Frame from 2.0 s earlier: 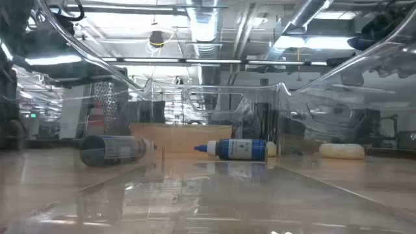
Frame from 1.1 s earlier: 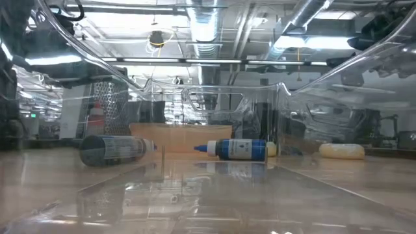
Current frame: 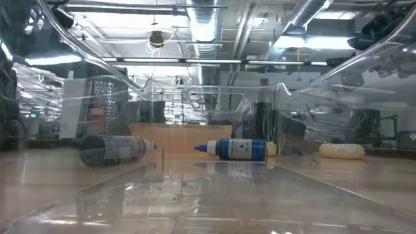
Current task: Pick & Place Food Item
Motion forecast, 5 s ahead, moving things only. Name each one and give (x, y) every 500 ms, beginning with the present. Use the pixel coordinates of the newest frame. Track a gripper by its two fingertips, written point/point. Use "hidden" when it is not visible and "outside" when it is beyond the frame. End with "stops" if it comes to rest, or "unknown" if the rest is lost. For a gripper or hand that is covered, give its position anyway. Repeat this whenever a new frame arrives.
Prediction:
robot's left gripper: (112, 70)/(114, 72) (113, 54)/(116, 45) (108, 40)/(107, 23) (108, 38)/(107, 21) (110, 19)/outside (110, 18)/outside (110, 20)/(104, 0) (109, 27)/(106, 8) (108, 13)/outside (111, 13)/outside (115, 13)/outside
robot's right gripper: (348, 47)/(328, 65) (326, 65)/(317, 72) (323, 45)/(316, 65) outside/(330, 14) outside outside outside/(304, 9) (346, 77)/(365, 76) (347, 128)/(371, 130) (341, 146)/(365, 147) (342, 150)/(361, 150)

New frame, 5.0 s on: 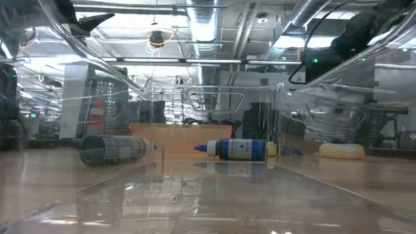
white-iced donut: (342, 151) (342, 149) (320, 111) (295, 110) (291, 122) (302, 130) (307, 133) stops
robot's left gripper: (115, 13)/outside (115, 13)/outside (115, 13)/outside (115, 13)/outside (115, 10)/outside (115, 7)/outside (115, 6)/outside (115, 3)/outside (115, 3)/outside (115, 0)/outside outside
robot's right gripper: (341, 150)/(362, 150) (347, 149)/(353, 149) (323, 111)/(328, 113) (293, 103)/(297, 104) (299, 123)/(303, 123) (300, 124)/(309, 122) (292, 120)/(301, 119) (266, 97)/(278, 101) (267, 125)/(282, 127) (260, 141)/(284, 143) (259, 144)/(282, 147)

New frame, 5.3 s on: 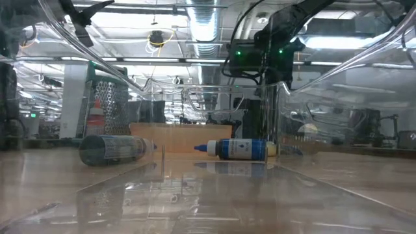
yellow donut: (261, 150) (261, 150) (260, 141) (260, 126) (259, 111) (272, 111) (283, 121) (285, 124) stops
robot's right gripper: (259, 145)/(283, 147) (264, 152)/(288, 154) (266, 152)/(284, 154) (262, 150)/(275, 152) (264, 109)/(276, 108) (284, 108)/(293, 105) (293, 118)/(301, 115) (286, 118)/(296, 114) (286, 119)/(296, 115) (283, 119)/(294, 115) (280, 120)/(292, 117)

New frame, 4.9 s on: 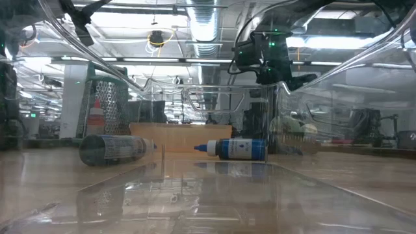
yellow donut: (285, 127) (285, 127) (285, 127) (287, 129) (288, 134) (289, 138) stops
robot's right gripper: (280, 120)/(292, 117) (283, 119)/(289, 118) (286, 118)/(286, 118) (286, 121)/(286, 121) (284, 119)/(284, 119) (287, 117)/(287, 117) (280, 100)/(282, 100) (265, 97)/(279, 98) (271, 41)/(290, 50) (292, 14)/(312, 27) outside

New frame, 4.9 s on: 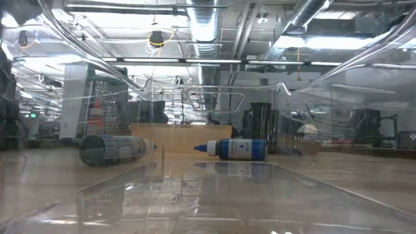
blue-iced donut: hidden hidden hidden hidden hidden hidden hidden (164, 8) (182, 11) (200, 13) (216, 14)
robot's left gripper: outside outside outside outside outside outside (68, 72)/(57, 59) (184, 17)/(188, 7) (202, 25)/(207, 16) (206, 27)/(210, 18) (208, 22)/(212, 14)
robot's right gripper: outside outside outside outside outside outside outside outside outside outside/(234, 6) outside/(231, 10)

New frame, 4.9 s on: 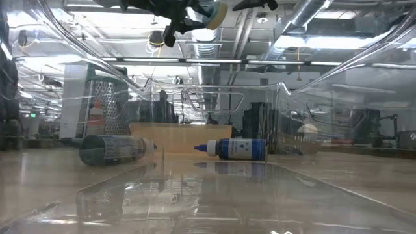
blue-iced donut: (215, 15) (218, 10) (218, 8) (221, 8) (222, 9) (222, 10) (224, 13) (251, 33) (268, 65) (270, 99) (270, 113)
robot's left gripper: (207, 24)/(212, 15) (210, 18)/(214, 9) (211, 17)/(215, 8) (212, 16)/(216, 7) (209, 12)/outside (206, 8)/outside (204, 7)/outside (172, 6)/outside (152, 18)/(158, 4) (152, 16)/outside (153, 12)/outside
robot's right gripper: outside/(231, 8) outside/(226, 15) outside/(224, 14) (215, 4)/(224, 14) (216, 1)/(224, 11) (216, 0)/(223, 9) (218, 4)/(223, 9) (248, 29)/(253, 32) (263, 63)/(269, 66) (269, 94)/(275, 99) (268, 110)/(274, 114)

